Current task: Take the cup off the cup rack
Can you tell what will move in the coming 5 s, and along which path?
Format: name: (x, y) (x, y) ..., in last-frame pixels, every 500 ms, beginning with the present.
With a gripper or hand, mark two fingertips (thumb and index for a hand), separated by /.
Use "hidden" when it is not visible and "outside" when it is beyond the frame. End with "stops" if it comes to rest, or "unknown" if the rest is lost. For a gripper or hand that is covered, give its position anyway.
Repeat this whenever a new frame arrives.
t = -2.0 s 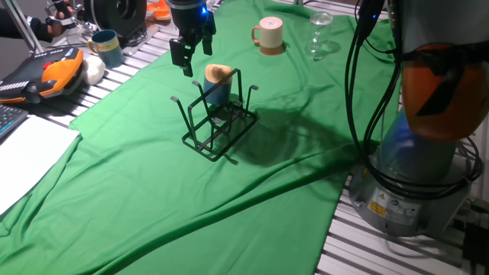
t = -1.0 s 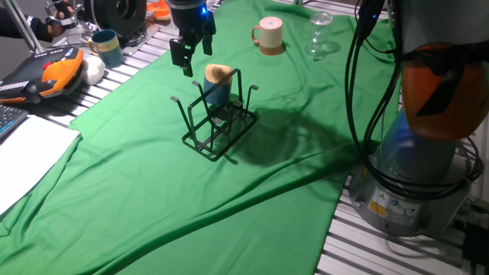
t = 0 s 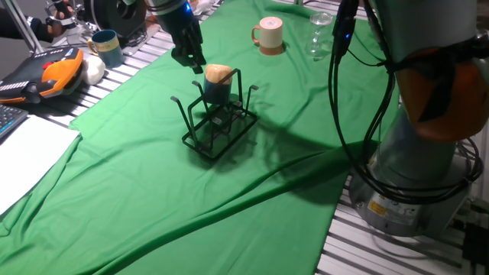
human hand: (61, 15)/(71, 9) (61, 15)/(71, 9) (61, 15)/(71, 9) (61, 14)/(71, 9) (59, 14)/(70, 8) (59, 14)/(70, 8) (45, 15)/(52, 8) (32, 13)/(36, 6) (34, 8)/(39, 3) (36, 4)/(43, 1) (40, 4)/(48, 1)
gripper: (199, 72)/(202, 63) (201, 68)/(201, 68) (201, 68)/(201, 68) (201, 68)/(201, 68) (200, 67)/(200, 67) (200, 67)/(200, 67) (200, 68)/(200, 68) (200, 68)/(200, 68) (199, 66)/(202, 62) (200, 60)/(208, 48) (205, 61)/(215, 46)

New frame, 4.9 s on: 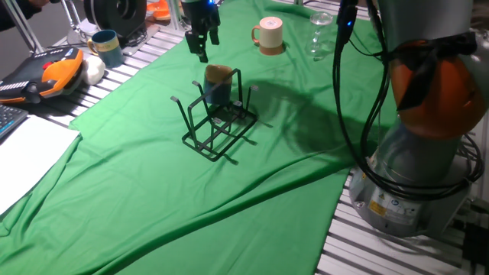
blue and yellow cup: (218, 85) (218, 85) (218, 85) (220, 83) (220, 83) (219, 84) (219, 84) (219, 84) (216, 81) (213, 75) (209, 66)
gripper: (205, 60)/(215, 45) (203, 64)/(215, 47) (204, 68)/(216, 52) (209, 73)/(221, 57) (211, 76)/(223, 61) (212, 77)/(224, 62) (212, 81)/(225, 65) (212, 81)/(224, 66) (210, 77)/(222, 62) (207, 71)/(219, 56) (202, 61)/(214, 46)

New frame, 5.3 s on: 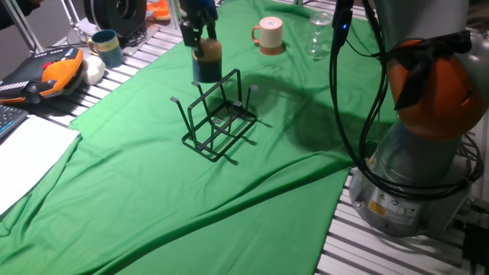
blue and yellow cup: (207, 60) (210, 67) (218, 85) (218, 86) (218, 85) (219, 84) (220, 84) (219, 84) (218, 84) (213, 78) (207, 62)
gripper: (200, 54)/(212, 39) (199, 46)/(208, 34) (198, 46)/(206, 36) (200, 59)/(213, 44) (206, 70)/(220, 54) (211, 74)/(224, 59) (214, 76)/(227, 62) (214, 80)/(228, 67) (213, 81)/(227, 69) (209, 75)/(222, 62) (202, 61)/(216, 48)

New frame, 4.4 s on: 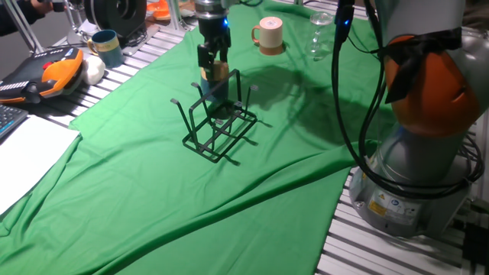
blue and yellow cup: (215, 81) (208, 65) (202, 53) (200, 52) (199, 52) (198, 52) (196, 48) (194, 47) (192, 53) (190, 61) (189, 66)
gripper: (210, 77)/(223, 65) (203, 65)/(217, 52) (196, 47)/(210, 34) (192, 47)/(207, 33) (189, 49)/(204, 35) (189, 47)/(202, 33) (187, 42)/(201, 29) (185, 41)/(200, 28) (183, 47)/(198, 35) (181, 56)/(196, 42) (180, 62)/(194, 47)

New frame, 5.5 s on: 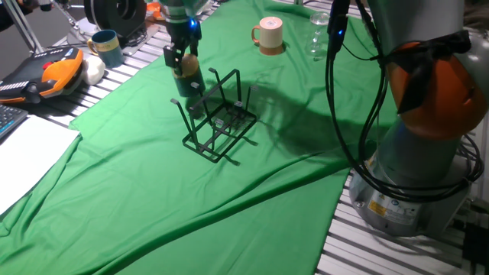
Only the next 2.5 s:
blue and yellow cup: (188, 75) (188, 84) (189, 90) (190, 95) stops
gripper: (179, 74)/(193, 58) (179, 84)/(194, 68) (179, 89)/(194, 72) (178, 88)/(194, 70) (176, 78)/(191, 62) (184, 64)/(191, 55)

